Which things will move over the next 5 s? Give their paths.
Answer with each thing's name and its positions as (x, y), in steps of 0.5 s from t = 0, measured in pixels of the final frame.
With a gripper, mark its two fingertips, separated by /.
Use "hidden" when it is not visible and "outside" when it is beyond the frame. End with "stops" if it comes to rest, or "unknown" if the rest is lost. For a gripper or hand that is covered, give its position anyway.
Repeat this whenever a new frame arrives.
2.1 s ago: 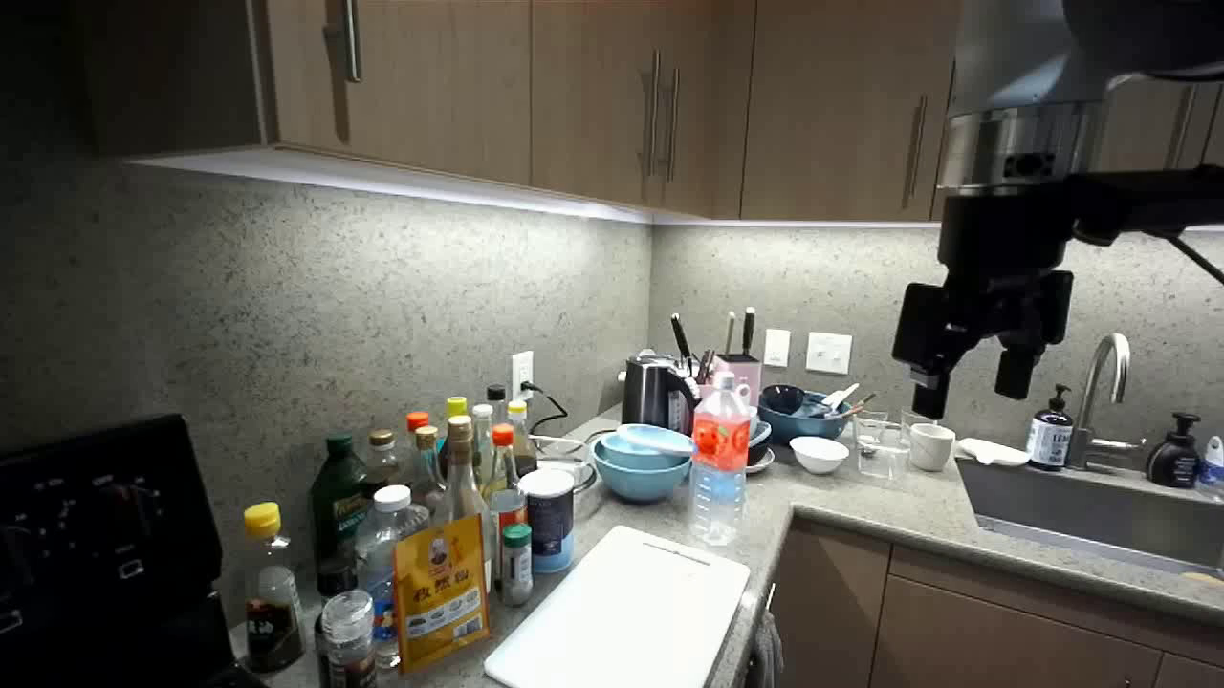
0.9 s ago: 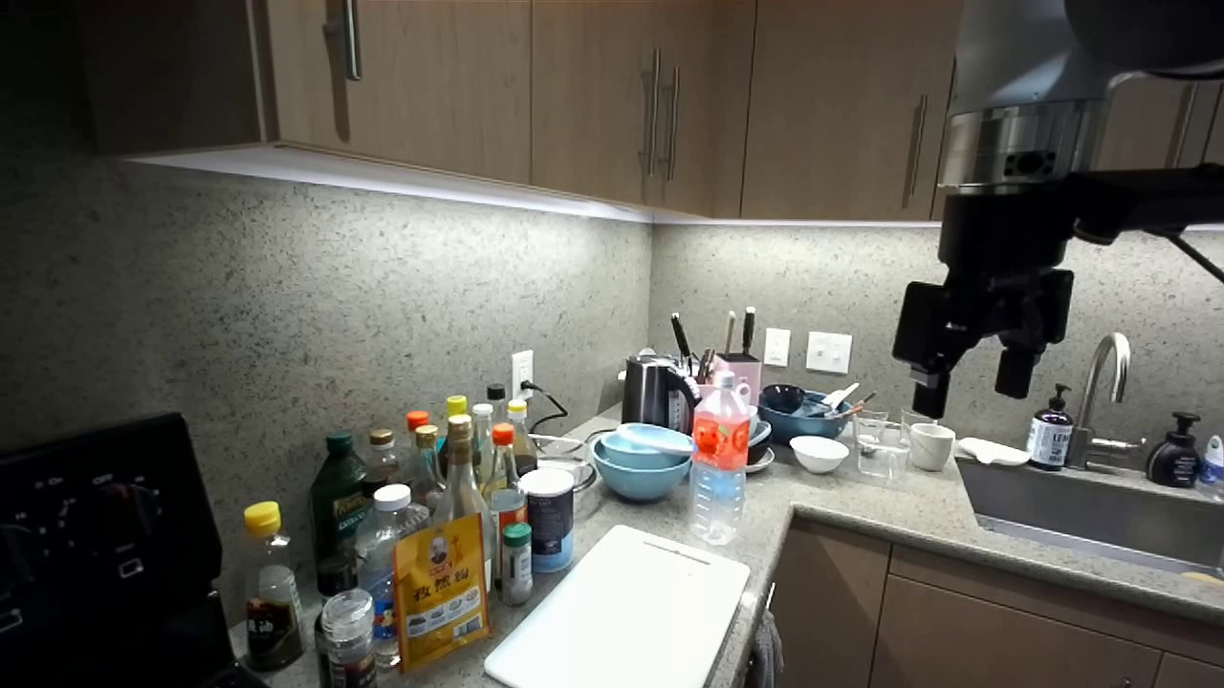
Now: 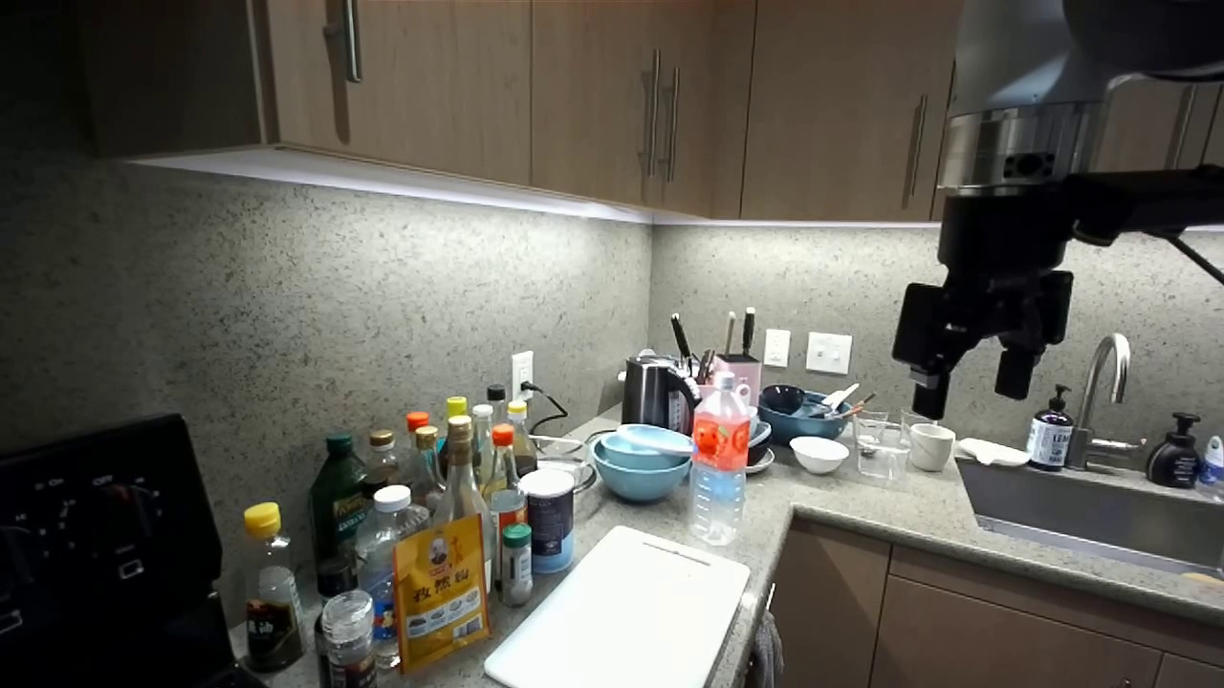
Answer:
gripper: (1009, 396)/(931, 414) (1007, 396)/(929, 415) (936, 398)/(863, 419) (827, 385)/(750, 399) (755, 365)/(675, 367) (729, 353)/(649, 351) (723, 355)/(644, 353) (672, 333)/(599, 320) (680, 292)/(616, 270) (696, 267)/(638, 239) (692, 283)/(634, 256)

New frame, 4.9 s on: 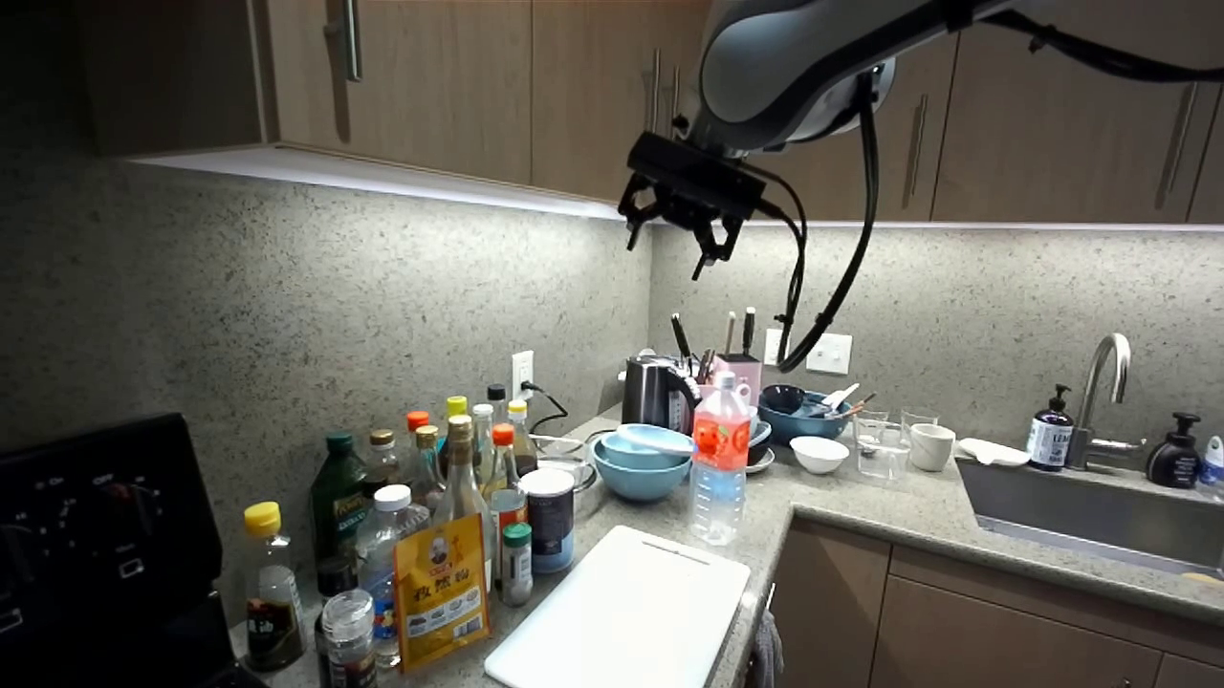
gripper: (693, 275)/(635, 249) (685, 331)/(631, 310) (690, 342)/(640, 320) (693, 327)/(644, 305) (723, 290)/(674, 268) (746, 278)/(699, 255) (741, 288)/(694, 265) (748, 303)/(706, 278) (782, 317)/(738, 297) (791, 350)/(745, 335) (766, 357)/(719, 345)

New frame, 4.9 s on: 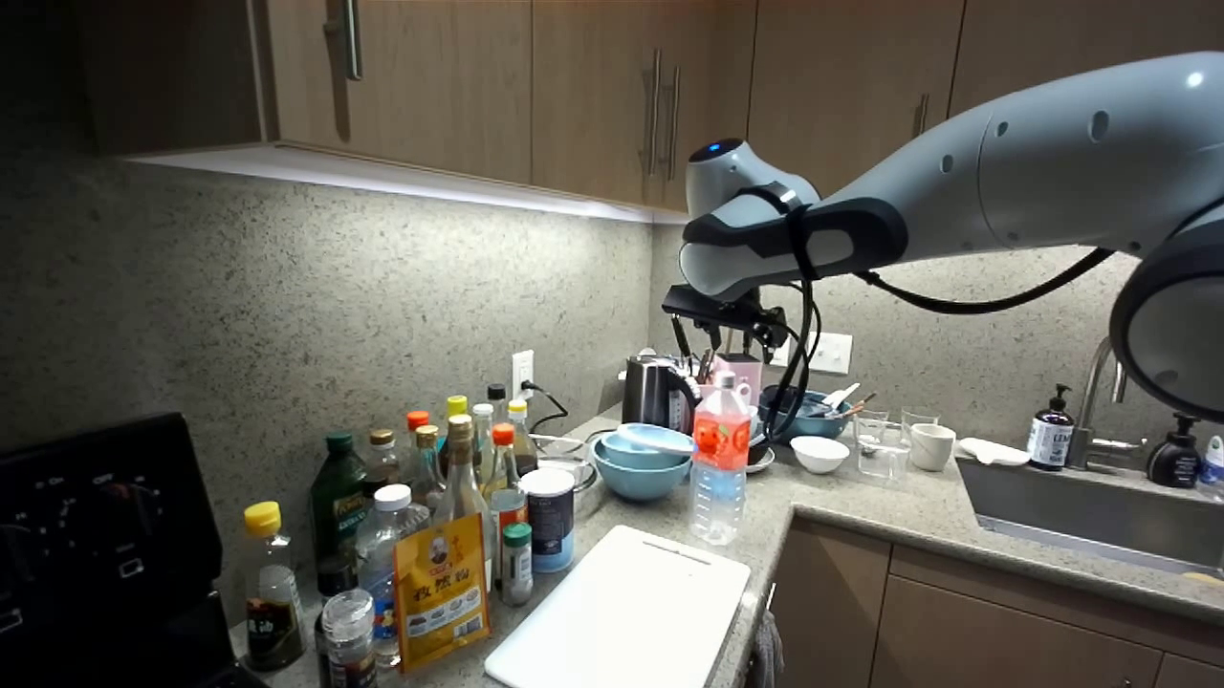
gripper: (768, 359)/(721, 346) (766, 357)/(719, 344) (768, 381)/(721, 370) (769, 391)/(720, 382) (774, 392)/(723, 389) (776, 391)/(728, 392) (765, 395)/(741, 396) (771, 392)/(733, 394) (773, 392)/(729, 395) (764, 401)/(711, 405) (762, 402)/(709, 404)

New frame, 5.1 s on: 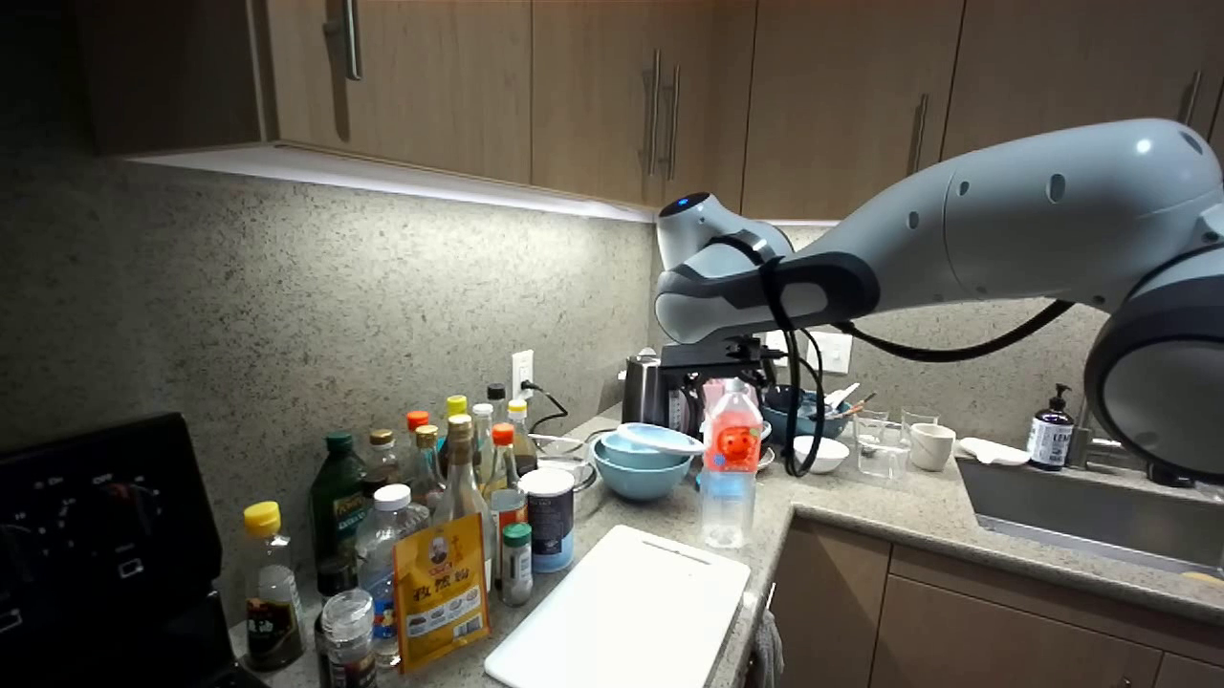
gripper: (761, 402)/(708, 404) (758, 401)/(707, 398) (759, 401)/(708, 398) (762, 395)/(712, 390) (762, 396)/(711, 391) (761, 392)/(711, 386) (762, 382)/(713, 374) stops

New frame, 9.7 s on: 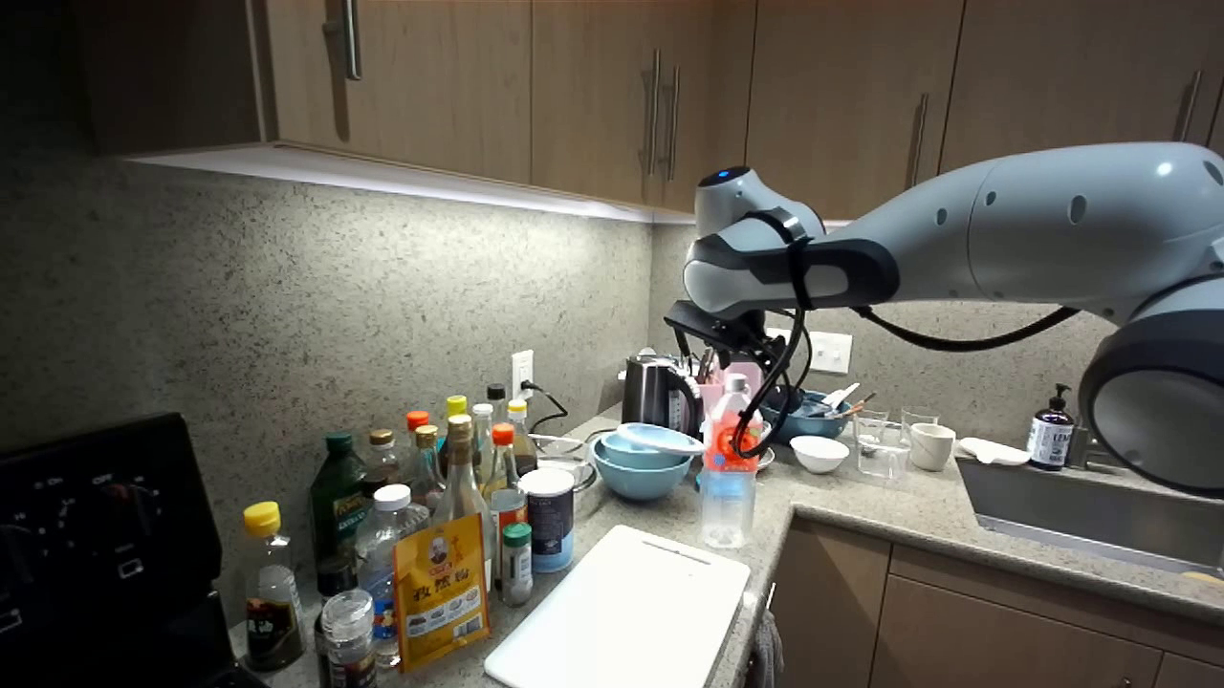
clear plastic bottle with red label: (731, 464) (731, 466) (731, 468) (709, 484) (672, 510) (642, 531) stops
gripper: (770, 386)/(730, 367) (775, 399)/(734, 381) (765, 401)/(743, 391) stops

